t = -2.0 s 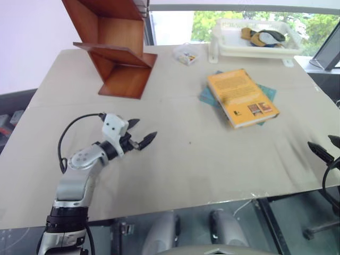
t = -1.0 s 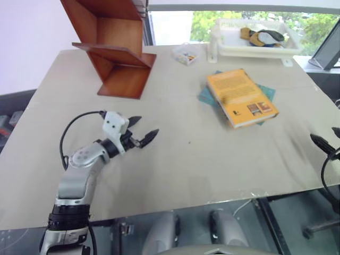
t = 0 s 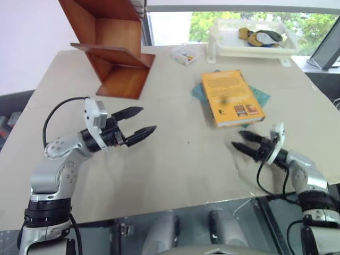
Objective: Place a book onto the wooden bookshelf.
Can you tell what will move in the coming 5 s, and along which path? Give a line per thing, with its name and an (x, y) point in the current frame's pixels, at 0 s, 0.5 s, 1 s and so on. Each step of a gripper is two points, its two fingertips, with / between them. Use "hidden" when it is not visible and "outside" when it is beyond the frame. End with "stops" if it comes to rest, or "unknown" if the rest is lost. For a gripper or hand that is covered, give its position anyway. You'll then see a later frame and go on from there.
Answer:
orange book: (232, 98) (231, 98) (230, 97) (220, 97) (212, 102) (210, 116) (211, 125) (214, 125) (210, 125) stops
teal book: (231, 97) (230, 97) (229, 96) (223, 96) (220, 102) (221, 116) (222, 123) (225, 124) (222, 123) stops
left gripper: (143, 108)/(156, 126) (144, 110)/(155, 130) (143, 112)/(153, 134) (142, 112)/(152, 134) (142, 113)/(152, 134) (142, 112)/(152, 134) (143, 113)/(153, 135) (146, 113)/(156, 135) (148, 111)/(157, 133) (163, 125)/(168, 149) (180, 142)/(181, 169)
right gripper: (231, 142)/(239, 132) (230, 140)/(238, 129) (234, 132)/(245, 123) (221, 137)/(231, 125) (211, 149)/(219, 133) (213, 173)/(215, 151) (220, 183)/(223, 159) (239, 182)/(244, 161) (283, 142)/(300, 129) (265, 113)/(283, 104) (245, 92)/(260, 87)

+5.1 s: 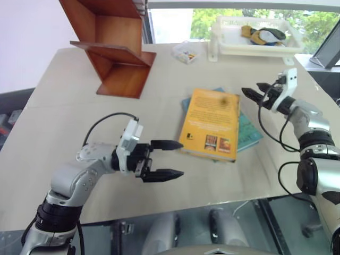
orange book: (210, 125) (208, 124) (207, 124) (207, 122) (208, 119) (211, 115) (215, 113) (215, 114) (216, 118) stops
left gripper: (183, 146)/(184, 173) (186, 153)/(187, 179) (189, 154)/(191, 180) (185, 144)/(189, 166) (178, 131)/(184, 151) (171, 116)/(179, 135) (169, 103)/(177, 119) (167, 90)/(177, 104) (165, 86)/(177, 99) (156, 89)/(168, 103) (151, 101)/(159, 114)
right gripper: (241, 88)/(256, 83) (230, 87)/(244, 84) (221, 90)/(234, 87) (222, 96)/(236, 92) (229, 105)/(243, 99) (239, 115)/(249, 107) (244, 127)/(252, 119) (241, 141)/(248, 132) (239, 153)/(245, 143) (254, 160)/(261, 150) (275, 161)/(286, 149)

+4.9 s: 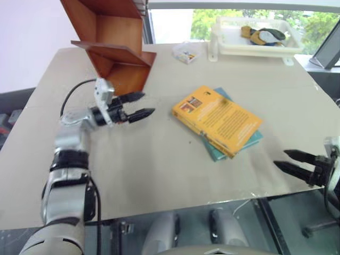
orange book: (217, 121) (217, 121) (222, 122) (223, 123) (225, 123) (226, 123) (223, 113) (214, 87) (207, 61) (219, 32) (187, 14)
teal book: (222, 123) (222, 123) (225, 124) stops
left gripper: (145, 94)/(155, 109) (177, 128)/(174, 131) (192, 122)/(189, 133) (197, 115)/(194, 129) (203, 114)/(201, 130) (206, 116)/(204, 130) (203, 110)/(201, 120) (193, 90)/(192, 99) (191, 67)/(190, 75) (201, 49)/(194, 36) (170, 29)/(168, 12)
right gripper: (273, 161)/(284, 151) (283, 160)/(294, 142) (293, 171)/(296, 147) (301, 178)/(304, 151) (303, 184)/(307, 157) (304, 186)/(308, 158) (301, 185)/(306, 157) (294, 184)/(300, 157) (288, 183)/(294, 156) (303, 153)/(310, 128) (318, 111)/(317, 85)

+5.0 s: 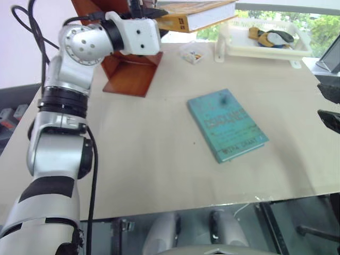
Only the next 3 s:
orange book: (187, 14) (163, 28) (142, 44) (123, 38) (113, 39) (112, 41) (116, 42)
left gripper: (170, 29)/(168, 12) (152, 38)/(151, 23) (137, 51)/(137, 39) (121, 44)/(121, 32) (118, 49)/(113, 31) (127, 61)/(112, 32) (143, 110)/(125, 88)
right gripper: (318, 111)/(317, 85) (308, 107)/(305, 83) (299, 105)/(295, 82) (295, 109)/(291, 86) (292, 113)/(291, 92) (286, 121)/(289, 100) (278, 133)/(284, 114)

